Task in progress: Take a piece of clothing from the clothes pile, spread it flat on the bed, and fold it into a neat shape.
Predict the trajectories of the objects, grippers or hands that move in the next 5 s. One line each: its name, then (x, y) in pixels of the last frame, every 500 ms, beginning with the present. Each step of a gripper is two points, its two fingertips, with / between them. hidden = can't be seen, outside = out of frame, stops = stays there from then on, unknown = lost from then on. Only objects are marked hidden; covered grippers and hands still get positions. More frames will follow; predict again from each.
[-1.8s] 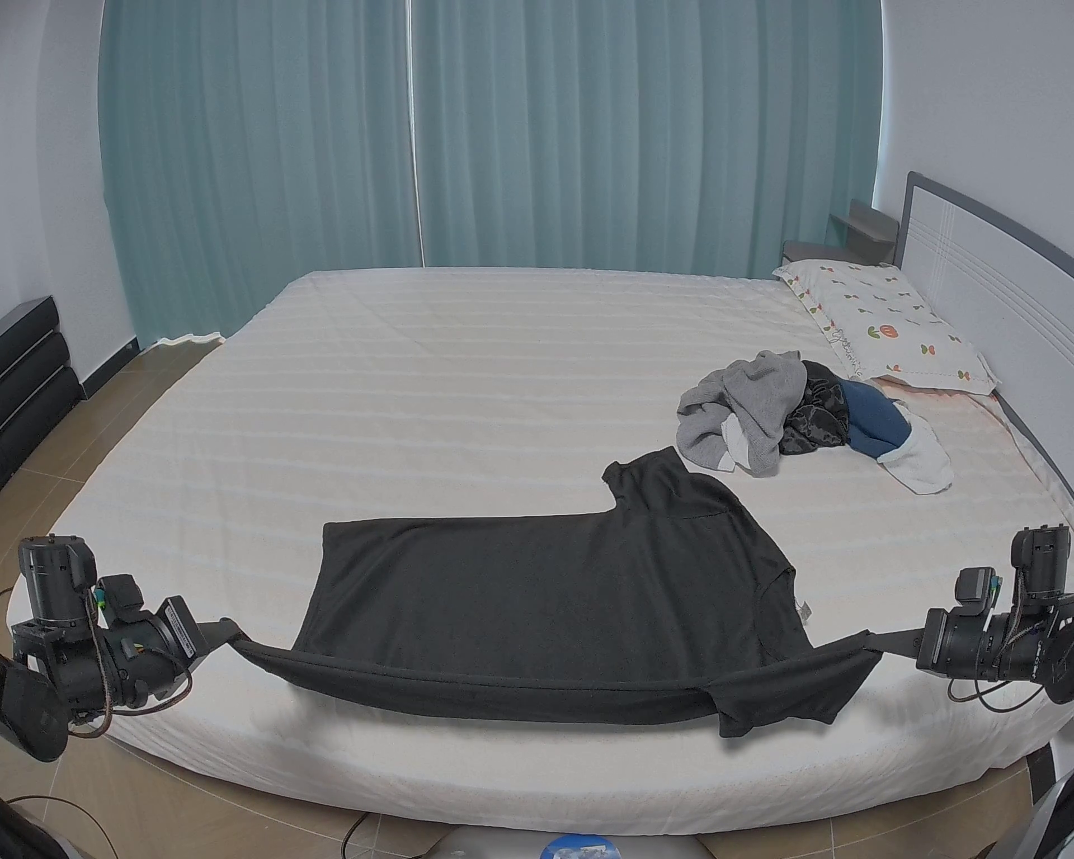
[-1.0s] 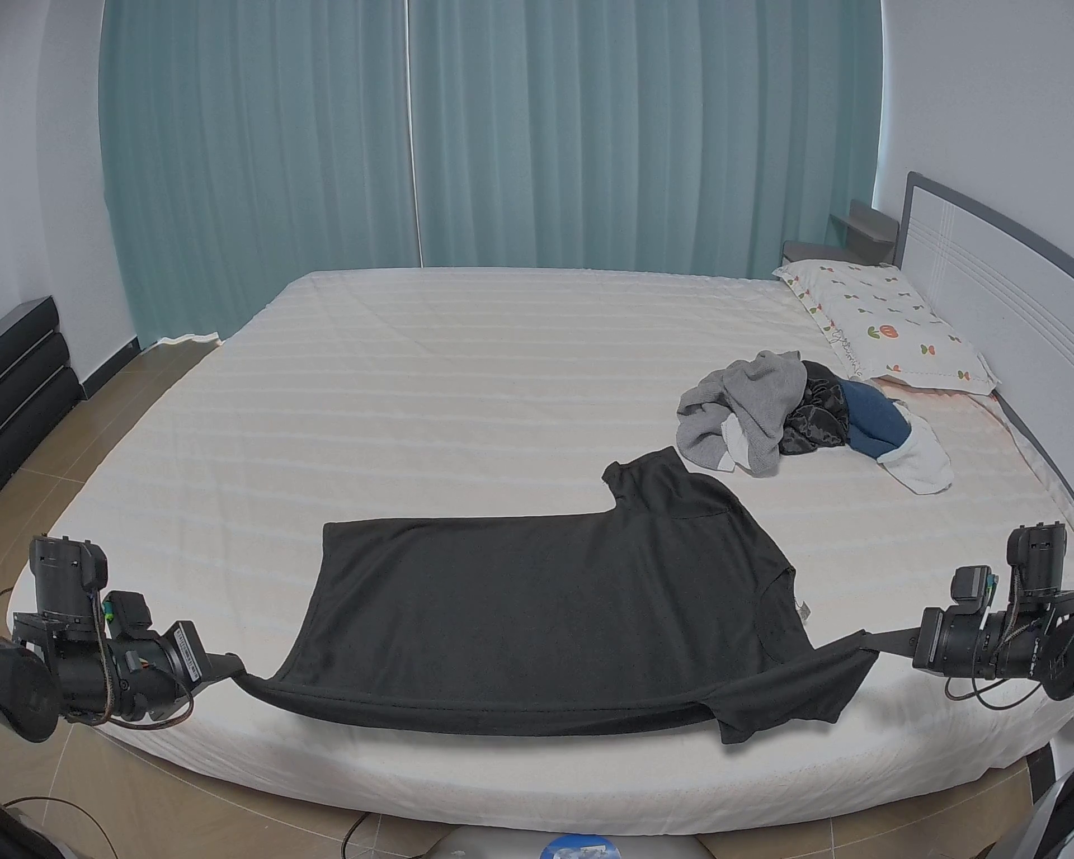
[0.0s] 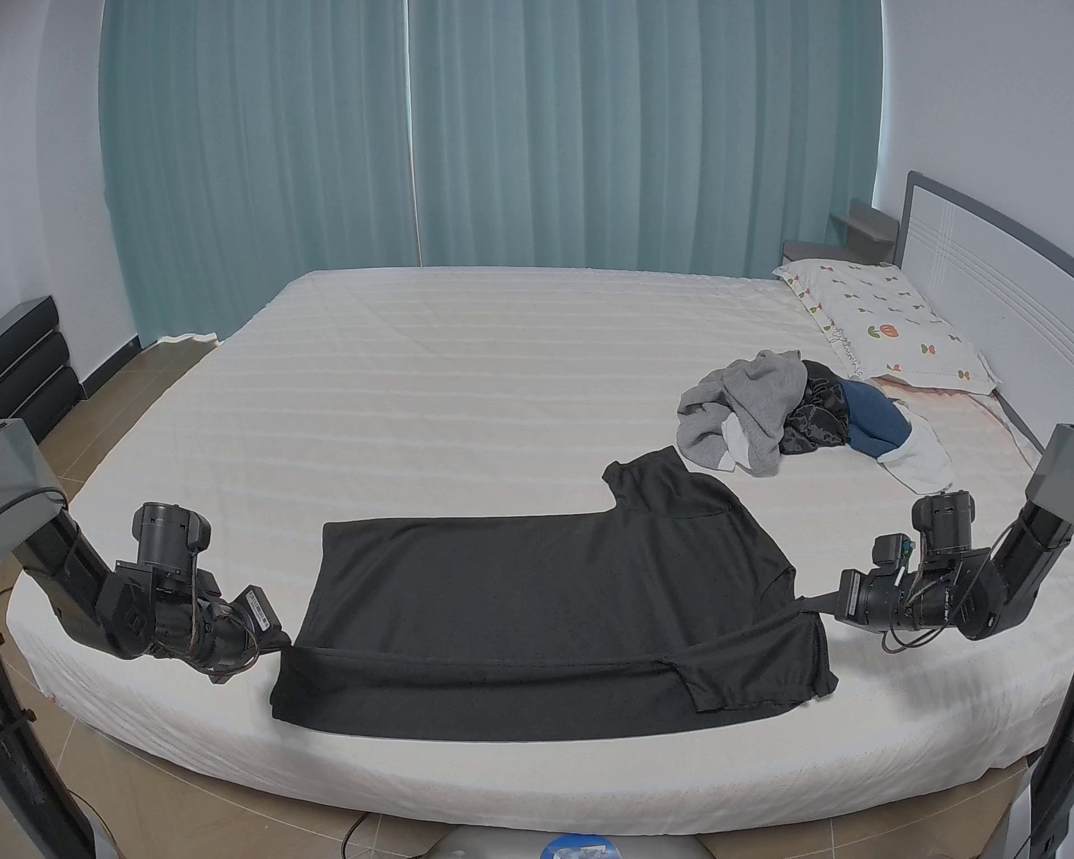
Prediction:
black T-shirt: (571, 614) (571, 614) (571, 614) (571, 614) (574, 620) (579, 630) stops
robot's left gripper: (285, 644)/(288, 641) (296, 654)/(299, 652) (276, 673)/(323, 624) (261, 669)/(305, 616) (259, 667)/(302, 611) (263, 659)/(304, 600) (279, 609)/(319, 549) (306, 554)/(348, 505) (328, 557)/(369, 513) (335, 527)/(337, 525) (324, 524)/(326, 522)
robot's right gripper: (805, 596)/(808, 596) (790, 604)/(793, 605) (770, 584)/(810, 616) (769, 567)/(802, 610) (769, 571)/(802, 615) (772, 563)/(804, 607) (772, 562)/(805, 606) (767, 569)/(801, 612) (759, 573)/(794, 615) (758, 572)/(793, 614) (759, 557)/(794, 599)

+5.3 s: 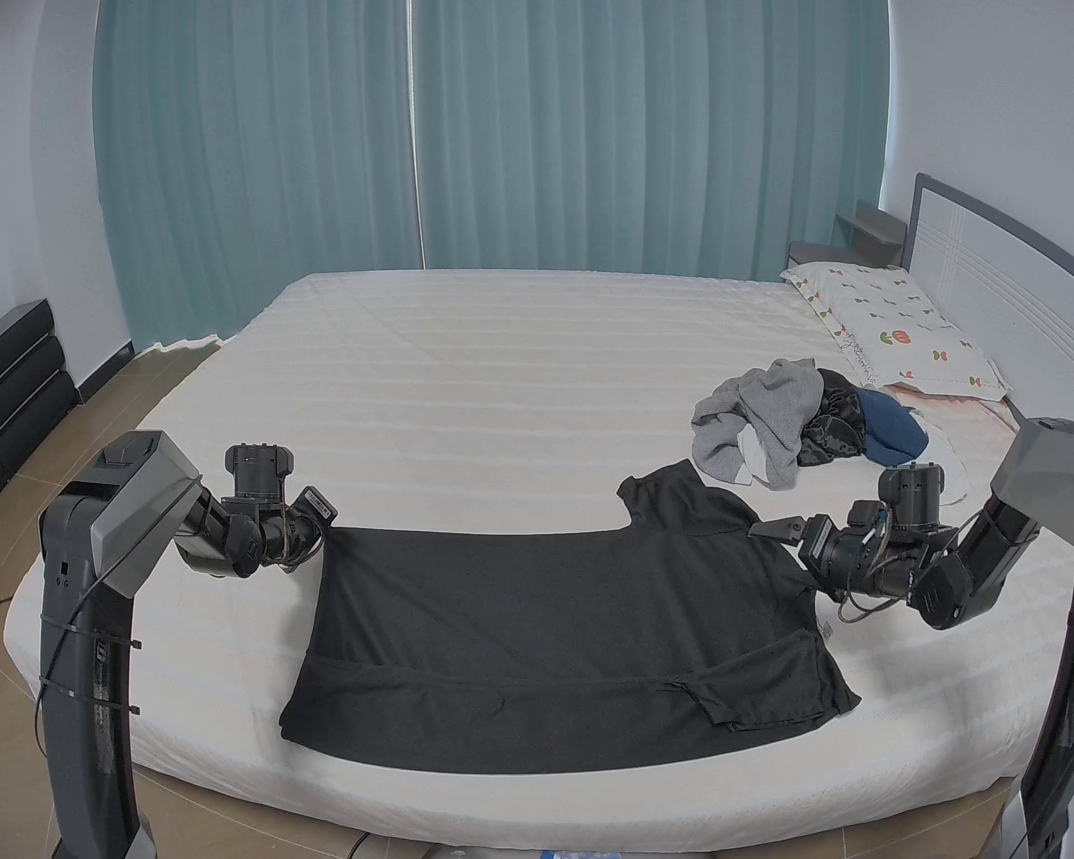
black T-shirt: (579, 636) (579, 636) (579, 636) (579, 636) (576, 631) (573, 624) (572, 622) (574, 626) (573, 636) (572, 653) (572, 666)
robot's left gripper: (325, 527)/(327, 525) (326, 532)/(328, 529) (326, 534)/(328, 532) (326, 533)/(328, 531) (315, 512)/(317, 509) (310, 507)/(312, 504) (307, 509)/(309, 506) (307, 518)/(309, 515) (302, 531)/(305, 528) (297, 572)/(300, 570) (297, 616)/(301, 614)
robot's right gripper: (752, 517)/(789, 559) (722, 468)/(773, 493) (703, 478)/(756, 498) (735, 490)/(738, 491) (748, 465)/(751, 466) (769, 454)/(771, 456) (773, 465)/(776, 467) (780, 471)/(782, 473) (786, 490)/(788, 492) (801, 533)/(803, 535) (817, 578)/(820, 579)

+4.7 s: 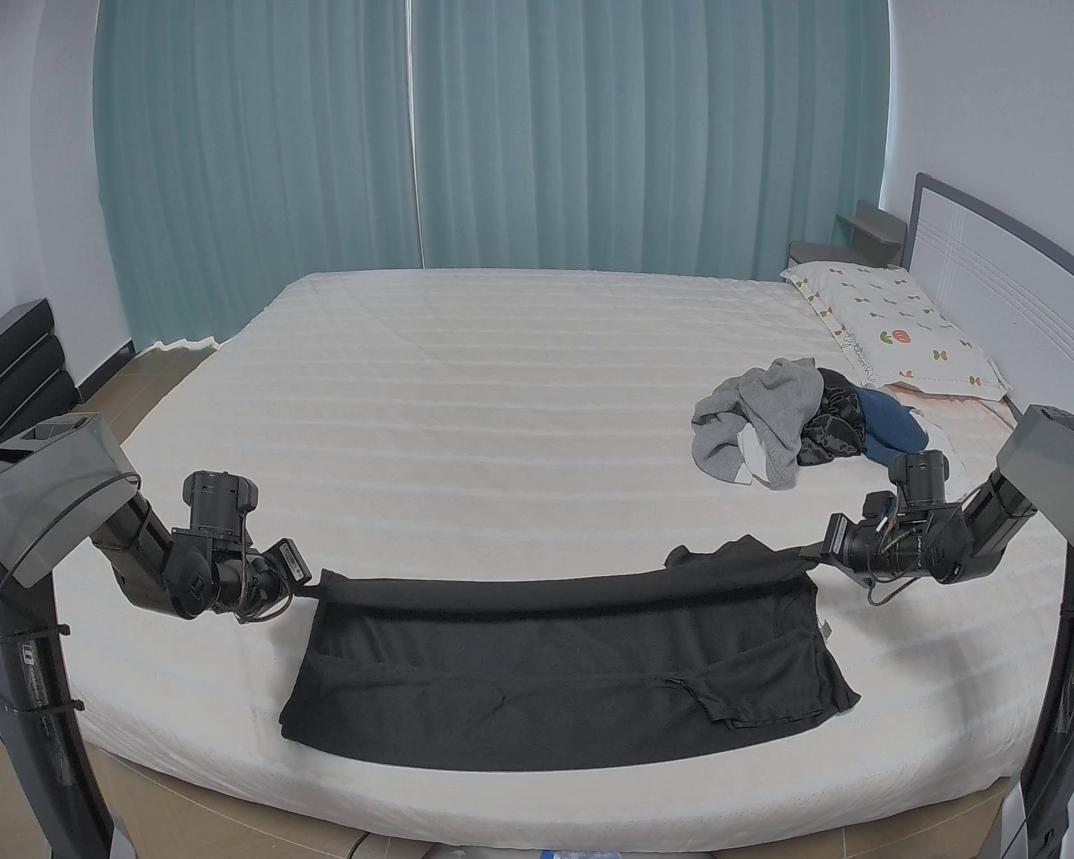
robot's left gripper: (297, 589)/(300, 587) (295, 634)/(299, 633) (300, 666)/(315, 661) (274, 665)/(339, 641) (278, 632)/(334, 593) (305, 620)/(347, 585) (313, 603)/(316, 601) (310, 597)/(313, 594) (307, 600)/(316, 590) (290, 619)/(335, 571) (288, 631)/(334, 581)
robot's right gripper: (808, 552)/(811, 553) (817, 590)/(819, 591) (802, 605)/(821, 611) (793, 565)/(837, 590) (797, 528)/(830, 577) (792, 534)/(821, 587) (795, 539)/(823, 592) (790, 536)/(820, 588) (793, 554)/(801, 566) (805, 563)/(806, 565) (799, 532)/(829, 584)

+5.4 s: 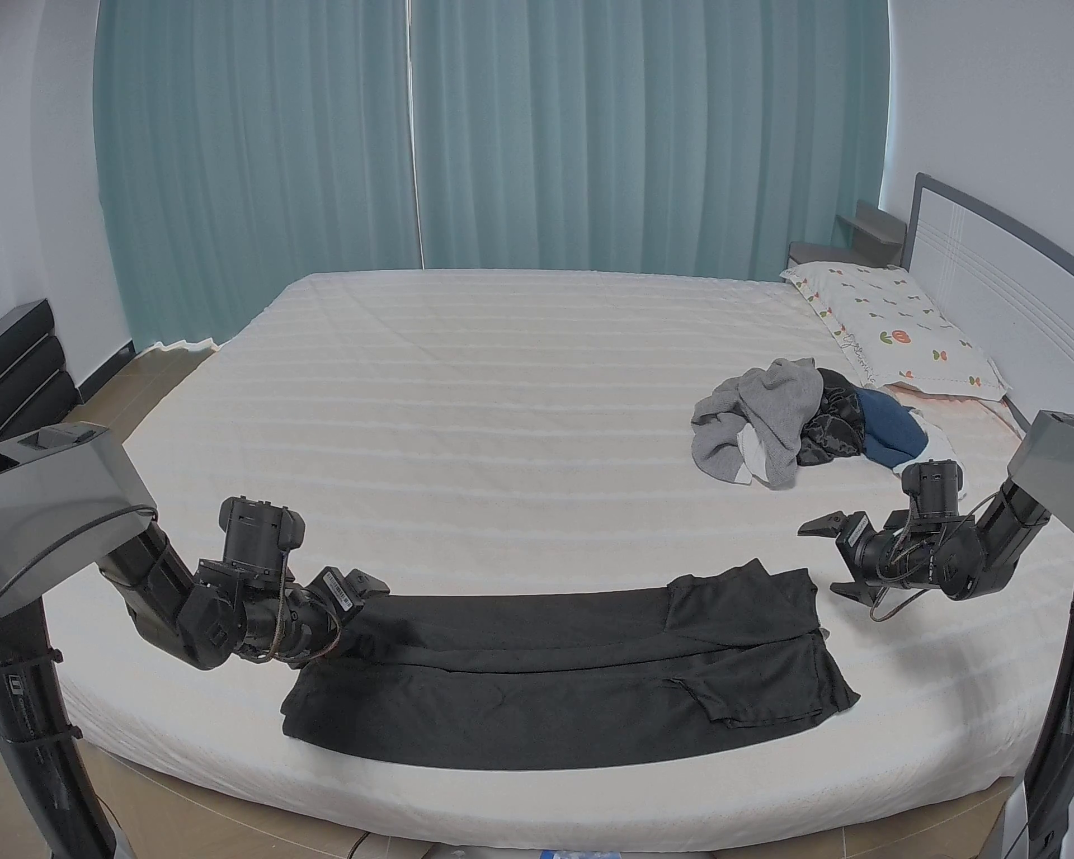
robot's left gripper: (331, 643)/(384, 593) (339, 642)/(350, 634) (317, 648)/(321, 646) (319, 653)/(322, 652) (319, 654)/(322, 652) (318, 653)/(322, 651) (316, 628)/(319, 626) (305, 550)/(308, 548) (304, 611)/(307, 609) (305, 655)/(309, 654) (280, 667)/(348, 649)
robot's right gripper: (805, 524)/(835, 578) (805, 525)/(836, 579) (793, 533)/(826, 587) (764, 560)/(805, 612) (753, 585)/(798, 633) (756, 590)/(793, 630) (780, 585)/(782, 587) (786, 521)/(788, 524) (794, 569)/(796, 571) (794, 617)/(796, 618) (773, 599)/(822, 630)

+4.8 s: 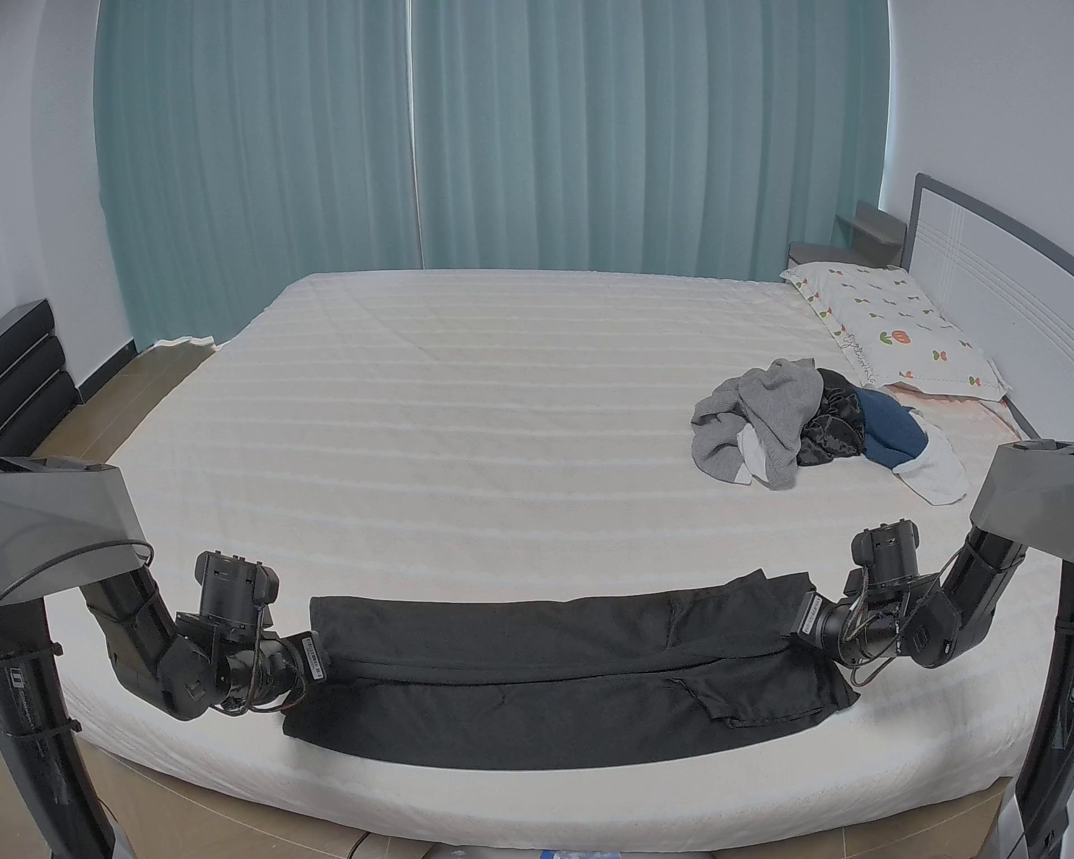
black T-shirt: (571, 674) (571, 674) (571, 674) (571, 674) (571, 674) (571, 674) (571, 674) (571, 674) (571, 647) (572, 612) (572, 609)
robot's left gripper: (297, 667)/(332, 658) (270, 642)/(335, 615) (295, 622)/(348, 585) (306, 604)/(308, 602) (305, 604)/(308, 602) (305, 604)/(308, 602) (301, 609)/(311, 600) (275, 633)/(319, 582) (280, 687)/(326, 637) (294, 672)/(343, 627) (320, 650)/(322, 647)
robot's right gripper: (785, 620)/(802, 630) (793, 562)/(839, 601) (800, 535)/(835, 585) (791, 533)/(824, 585) (785, 542)/(816, 589) (809, 568)/(810, 571) (802, 550)/(825, 588) (796, 535)/(830, 588) (798, 574)/(833, 628) (801, 586)/(835, 642) (795, 606)/(834, 659)

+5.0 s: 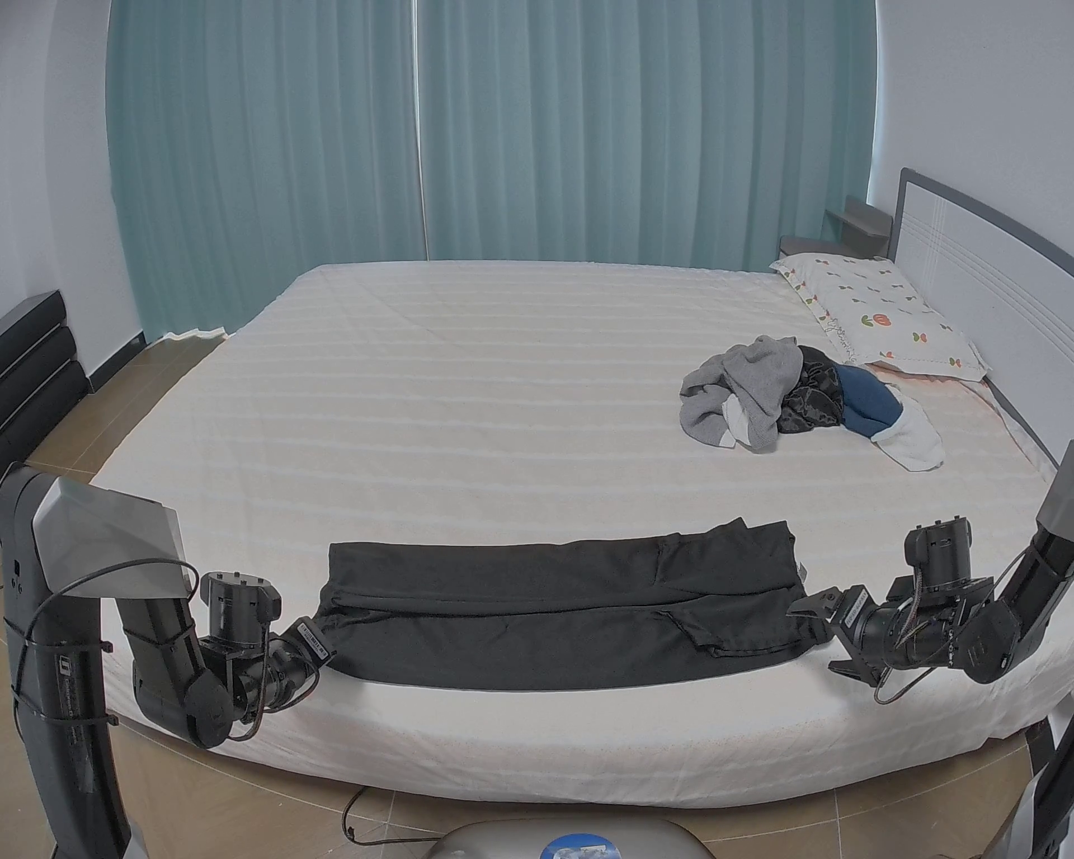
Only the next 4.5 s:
robot's left gripper: (320, 650)/(322, 647) (317, 651)/(320, 649) (318, 650)/(320, 647) (316, 647)/(319, 644) (299, 641)/(302, 638) (295, 656)/(306, 647) (271, 670)/(321, 628) stops
robot's right gripper: (795, 606)/(834, 659) (770, 600)/(807, 654) (769, 607)/(794, 643) (783, 628)/(786, 632) (790, 629)/(793, 632) (786, 656)/(791, 662) (793, 628)/(839, 672) (805, 621)/(843, 666) (826, 654)/(828, 656) (836, 661)/(839, 663)

